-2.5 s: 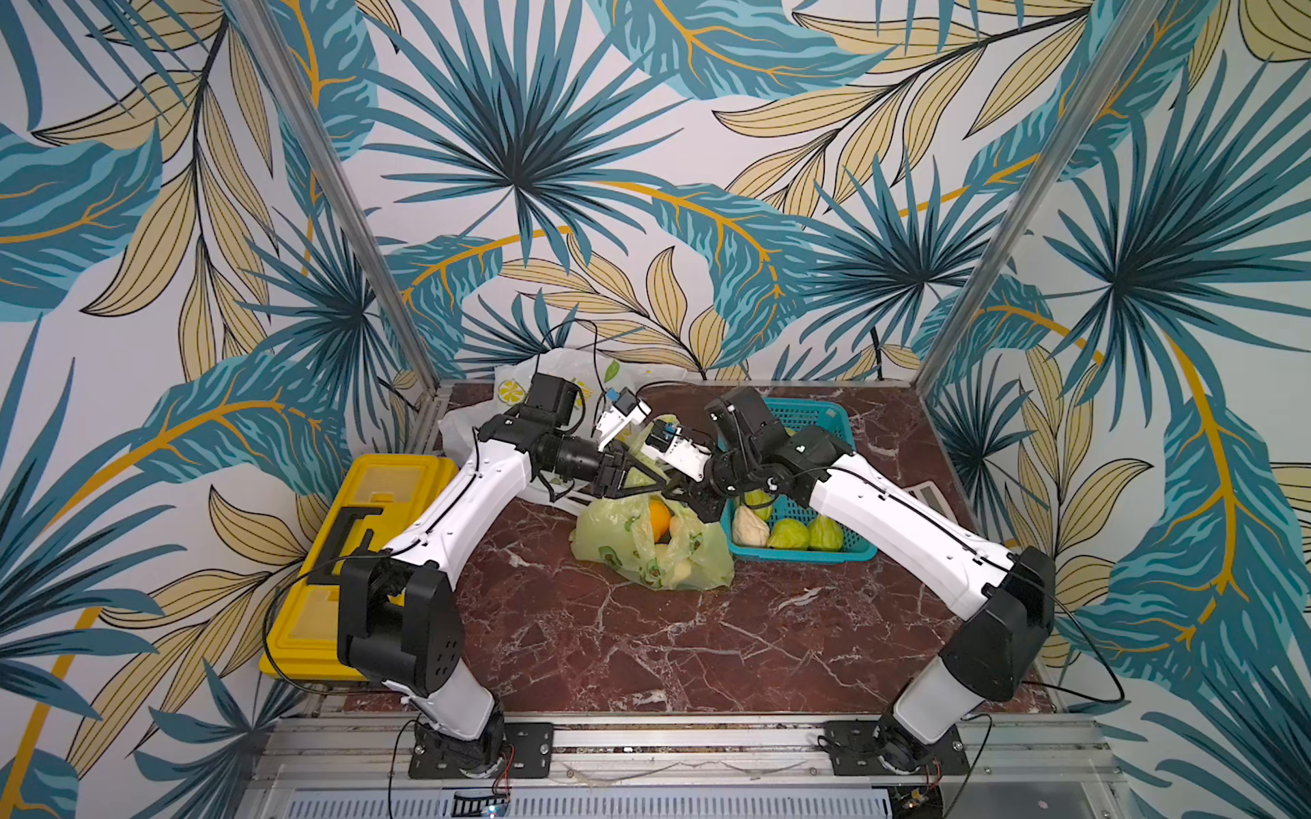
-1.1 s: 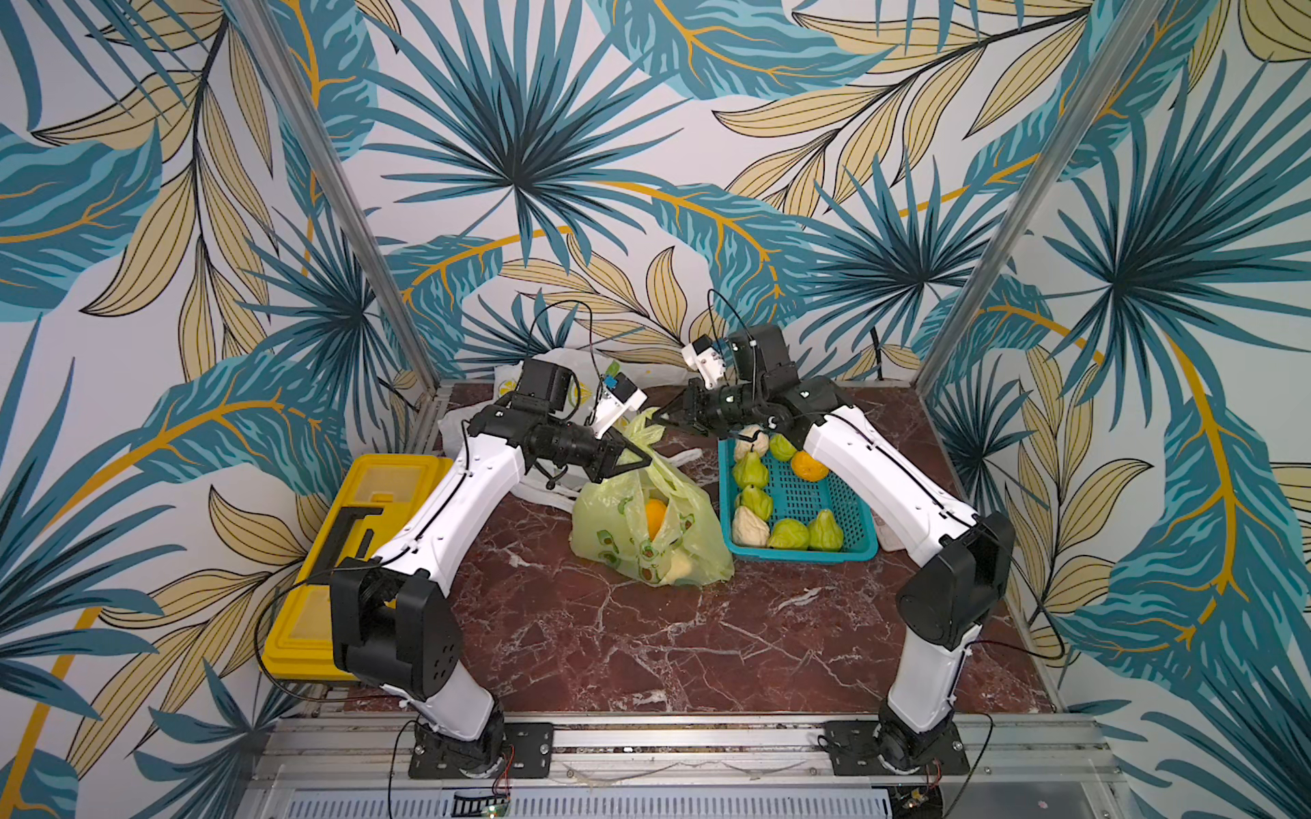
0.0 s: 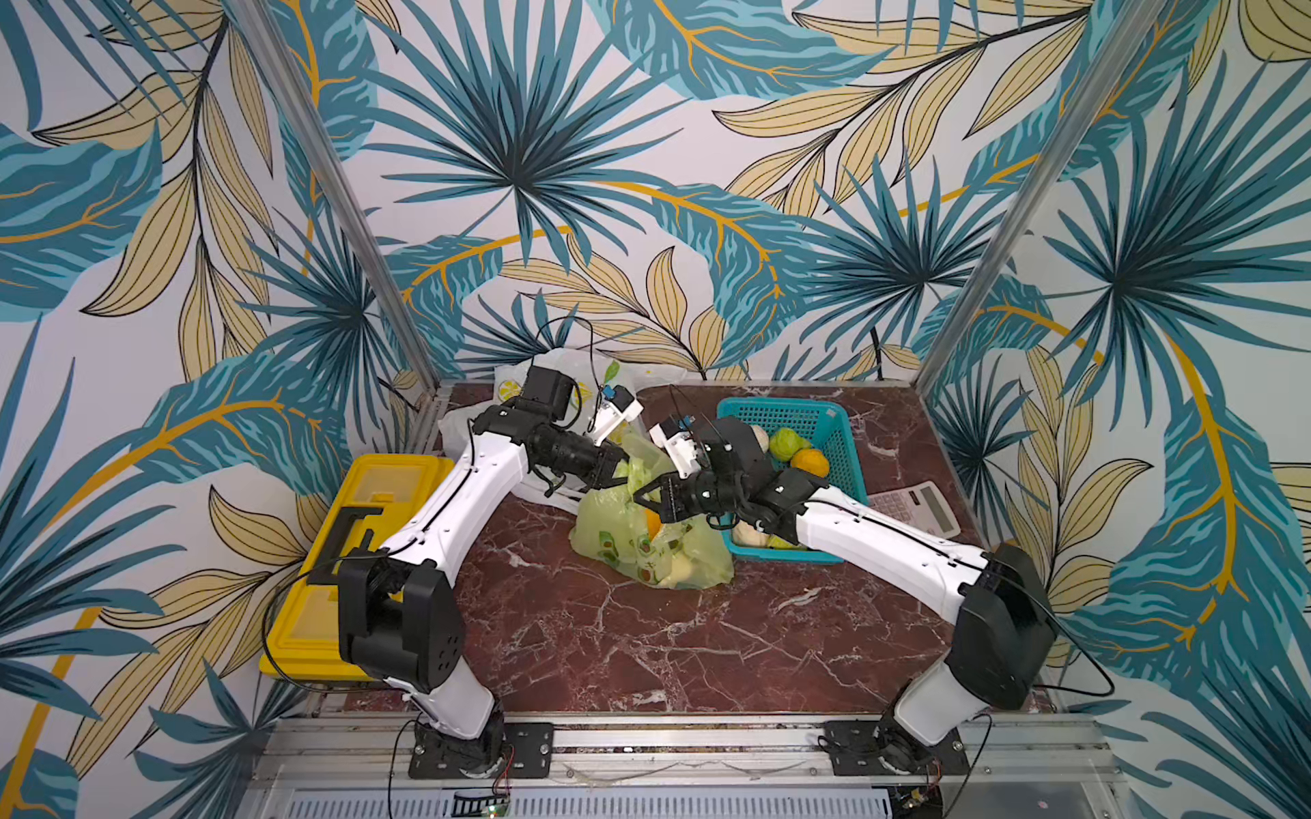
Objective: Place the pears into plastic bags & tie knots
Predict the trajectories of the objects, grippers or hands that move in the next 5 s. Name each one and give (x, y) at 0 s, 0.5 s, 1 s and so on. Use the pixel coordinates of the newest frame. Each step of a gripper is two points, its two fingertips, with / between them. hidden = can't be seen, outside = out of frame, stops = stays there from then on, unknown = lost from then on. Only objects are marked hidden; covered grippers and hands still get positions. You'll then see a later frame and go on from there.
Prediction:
green plastic bag with fruit: (649, 522) (649, 524) (649, 525) (649, 526) (648, 526) (647, 530) (642, 534) (636, 531) (631, 525) stops
robot's left gripper: (645, 474)/(645, 474) (636, 466)/(642, 472) (626, 476)/(637, 486) (648, 476)/(648, 476) (646, 475)/(646, 475) (653, 476)/(653, 476) (646, 499)/(654, 510) (628, 498)/(639, 512) (603, 441)/(620, 452) (628, 476)/(643, 486) (598, 472)/(613, 483)
robot's right gripper: (635, 500)/(635, 500) (645, 499)/(645, 499) (645, 502)/(645, 502) (649, 512)/(650, 511) (663, 496)/(688, 471) (652, 494)/(658, 487) (644, 474)/(644, 473) (630, 461)/(630, 461) (627, 455)/(627, 455) stops

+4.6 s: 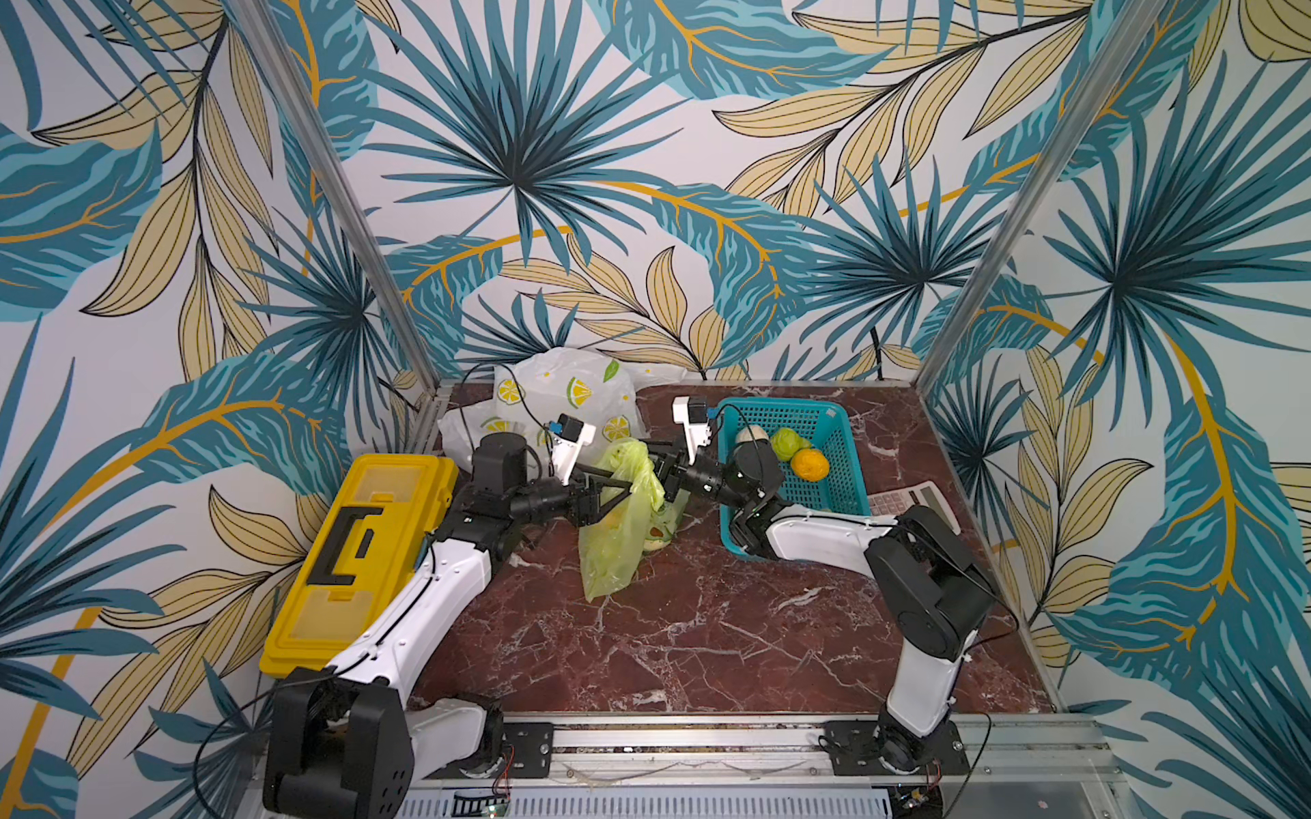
robot's left gripper: (617, 477)/(632, 487) (607, 457)/(622, 467) (610, 464)/(624, 474) (613, 466)/(617, 469) (614, 475)/(624, 478) (624, 467)/(631, 470) (624, 468)/(628, 469) (623, 467)/(623, 467) stops
robot's right gripper: (620, 448)/(621, 444) (622, 451)/(624, 448) (622, 454)/(623, 451) (621, 452)/(622, 450) (620, 453)/(621, 451) (619, 449)/(620, 448) (621, 452)/(621, 452) (622, 453)/(622, 453) (664, 460)/(670, 459) (652, 481)/(664, 479) (645, 481)/(651, 481)

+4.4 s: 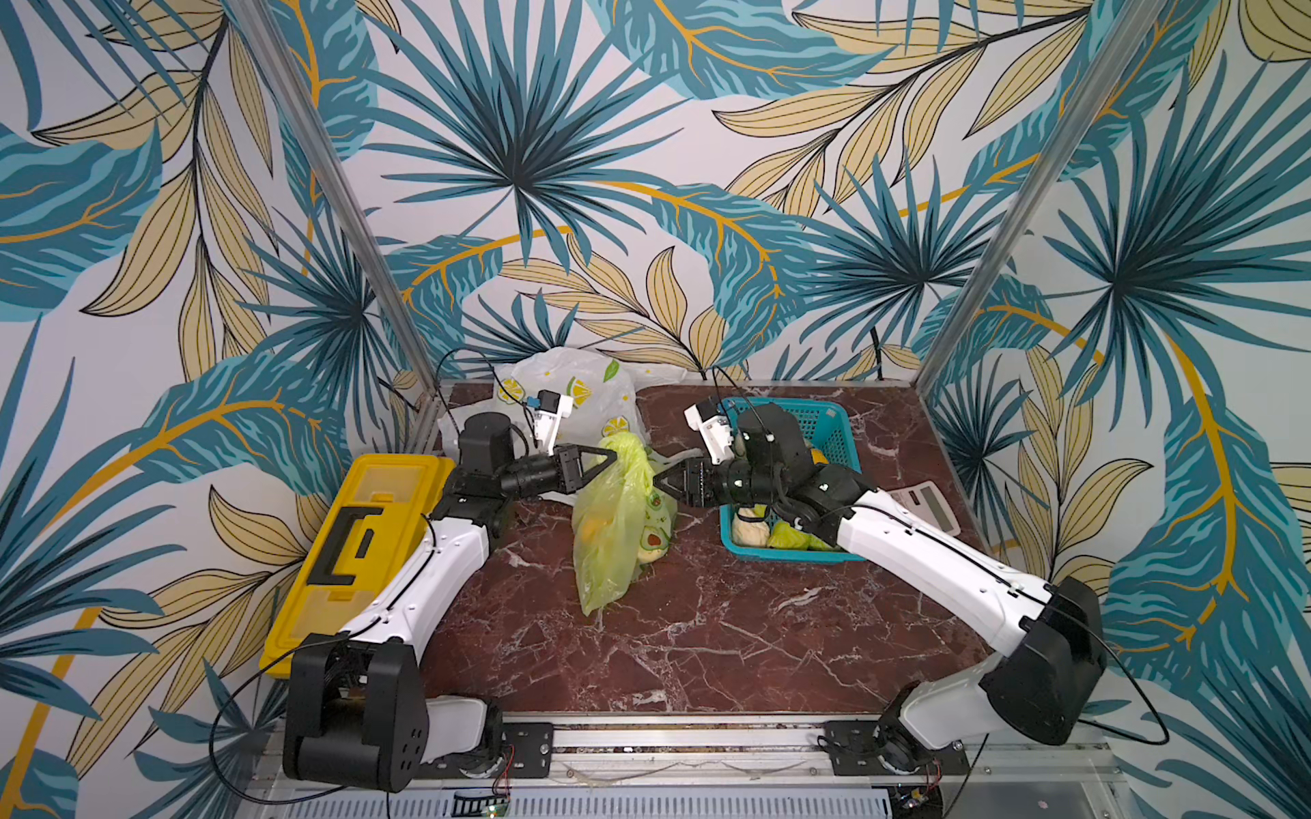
green plastic bag with fruit: (619, 518) (629, 525) (639, 532) (646, 536) (647, 538) (646, 538) (644, 541) (643, 544) (641, 547) (644, 547) (650, 533)
white lemon-print plastic bag: (567, 405) (567, 405) (567, 405) (567, 405) (567, 405) (567, 405) (567, 405) (567, 405) (567, 405) (564, 399) (559, 376)
robot's left gripper: (616, 455)/(616, 455) (621, 457)/(621, 457) (595, 455)/(595, 455) (586, 494)/(590, 492) (596, 499)/(614, 494) (617, 495)/(618, 494) (591, 514)/(591, 514) (559, 483)/(594, 478) (546, 453)/(584, 446) (572, 449)/(618, 451) (567, 423)/(567, 423)
robot's right gripper: (655, 481)/(668, 480) (641, 484)/(654, 482) (695, 480)/(695, 479) (713, 510)/(713, 510) (712, 511)/(713, 511) (707, 509)/(707, 509) (725, 519)/(725, 519) (685, 494)/(721, 490) (655, 526)/(668, 522) (662, 520)/(662, 520) (678, 517)/(679, 517)

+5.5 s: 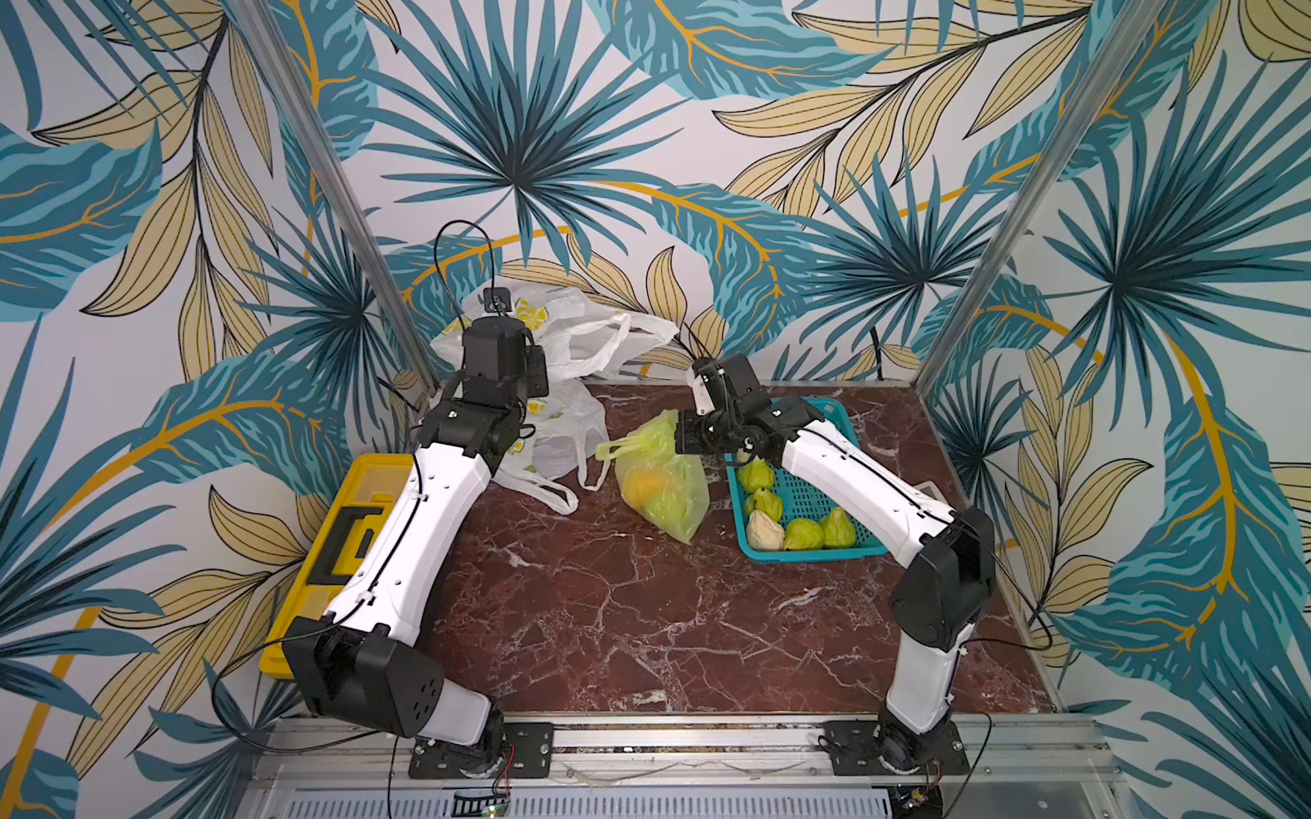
white lemon-print plastic bag: (553, 336) (588, 360) (628, 371) (623, 388) (611, 407) (608, 438) (626, 470) (631, 479) (635, 491) stops
robot's left gripper: (515, 353)/(515, 353) (531, 355)/(531, 355) (572, 362)/(572, 362) (596, 382)/(596, 382) (568, 384)/(597, 377) (486, 361)/(542, 364) (603, 435)/(644, 468) (668, 506)/(694, 555) (639, 453)/(677, 486) (648, 391)/(683, 426) (668, 398)/(686, 426)
robot's right gripper: (676, 437)/(676, 437) (655, 458)/(672, 458) (704, 420)/(736, 423) (727, 398)/(748, 405) (709, 420)/(709, 420) (678, 407)/(678, 407) (690, 406)/(690, 406) (691, 409)/(691, 409) (695, 415)/(696, 416) (683, 421)/(684, 421) (676, 416)/(676, 416)

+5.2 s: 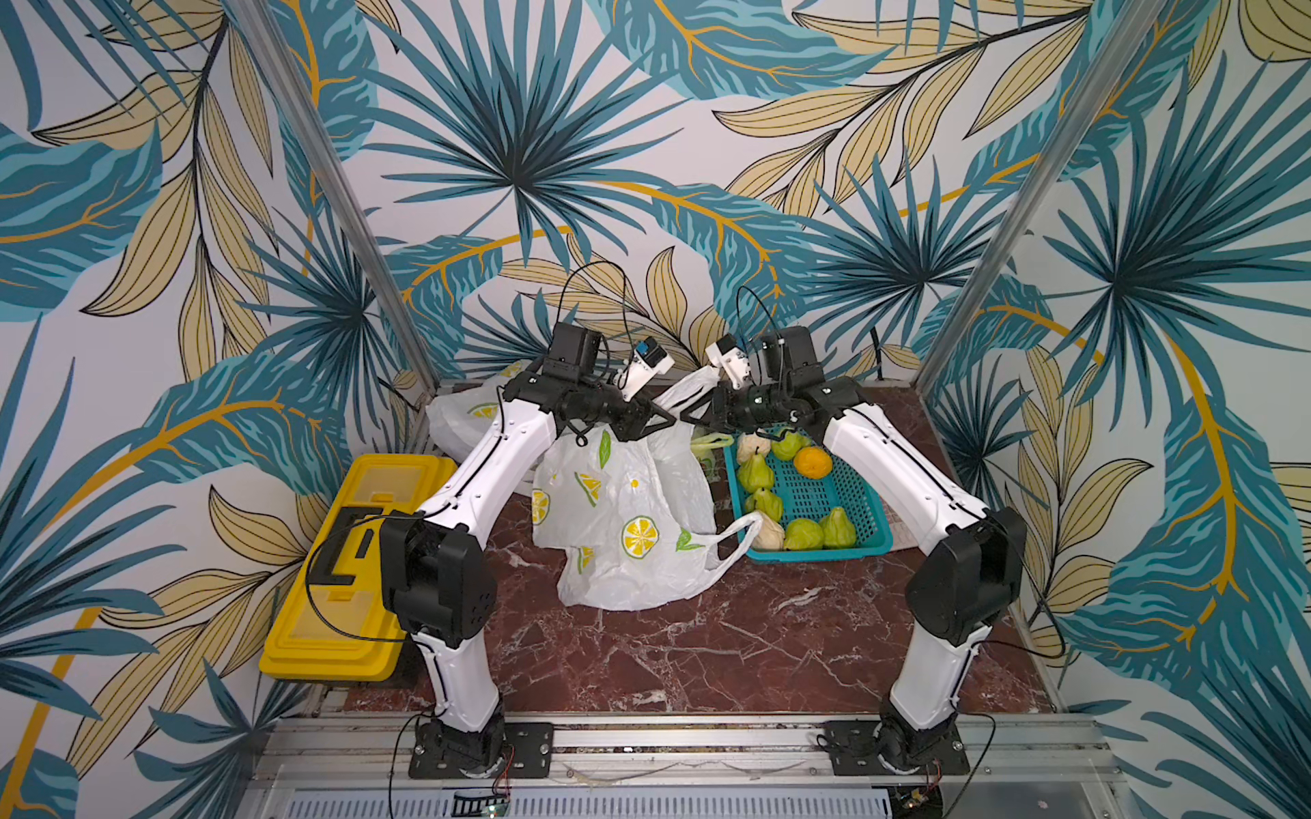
white lemon-print plastic bag: (635, 504) (625, 493) (621, 508) (619, 528) (620, 524) (621, 523) (619, 533) (622, 535) stops
green pear: (756, 473) (756, 473) (756, 473) (766, 470) (705, 463) hidden hidden hidden hidden hidden hidden
green pear: (764, 504) (764, 504) (764, 504) (769, 504) (770, 504) (770, 504) (770, 503) (767, 496) (740, 468) (668, 475) hidden
robot's left gripper: (665, 407)/(674, 420) (653, 399)/(653, 399) (654, 415)/(654, 415) (646, 429)/(646, 429) (658, 426)/(659, 426) (661, 432)/(661, 432) (645, 435)/(645, 435) (654, 440)/(654, 440) stops
robot's right gripper: (681, 417)/(681, 418) (748, 431)/(775, 446) (753, 458)/(787, 470) (764, 457)/(773, 459) (704, 444)/(712, 447) (653, 486)/(673, 497) (766, 482)/(800, 489) (758, 496)/(782, 497) (747, 454)/(758, 456) (646, 493)/(657, 498) (730, 477)/(757, 485)

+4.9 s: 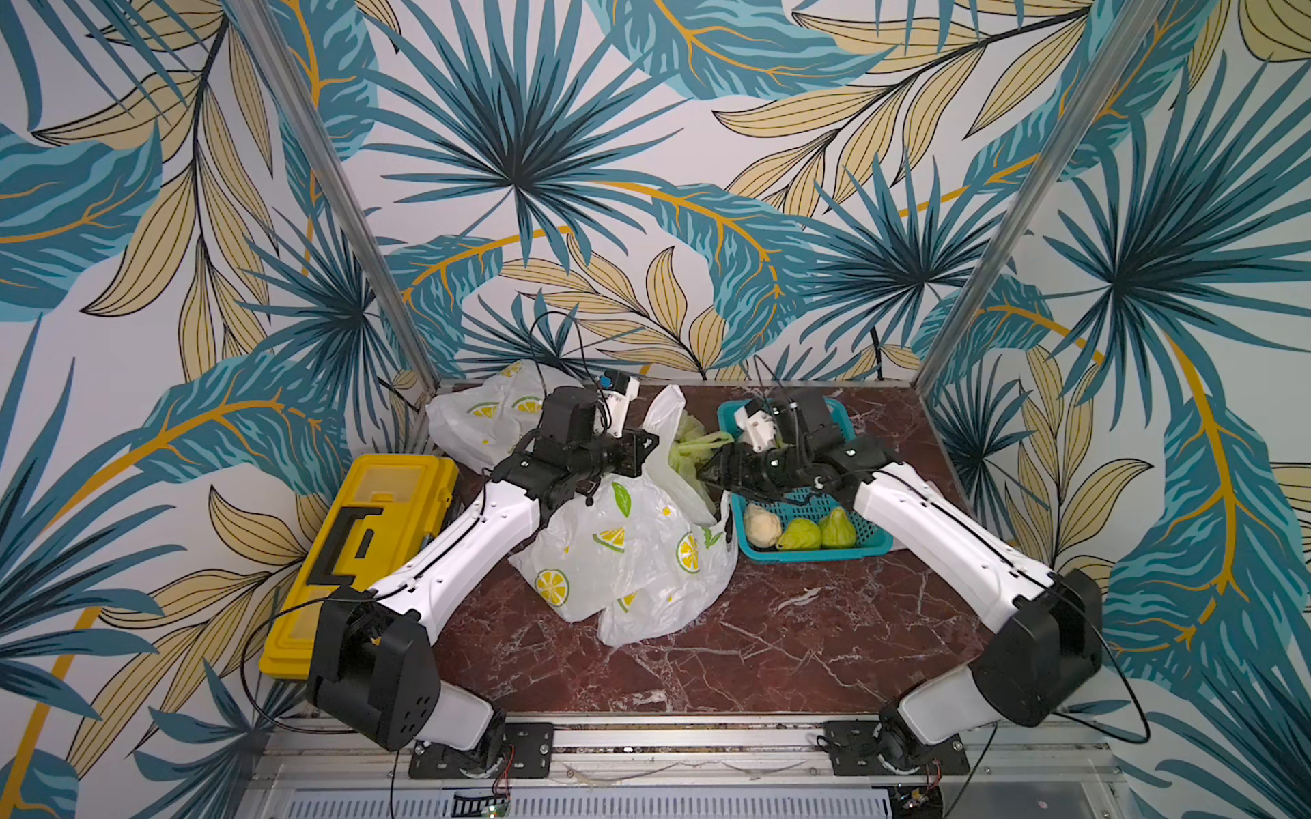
cream pear: (762, 526) (762, 526) (735, 493) (709, 461) hidden hidden hidden hidden hidden hidden hidden
green pear: (799, 534) (799, 534) (797, 535) (795, 536) (795, 536) (795, 536) (795, 536) (789, 531) (758, 503) hidden hidden
robot's left gripper: (657, 440)/(657, 440) (657, 441)/(657, 441) (657, 441)/(657, 441) (660, 443)/(660, 443) (662, 446)/(662, 446) (652, 447)/(652, 447) (649, 453)/(649, 453) (649, 456)/(649, 456) (650, 457)/(650, 457) (653, 455)/(653, 455) (645, 463)/(645, 463)
robot's right gripper: (698, 477)/(724, 486) (758, 522)/(793, 520) (759, 519)/(779, 517) (702, 467)/(723, 471) (643, 505)/(662, 511) (652, 505)/(683, 511) (776, 503)/(818, 506) (780, 533)/(809, 534) (767, 492)/(796, 495) (648, 509)/(675, 513) (685, 512)/(719, 521)

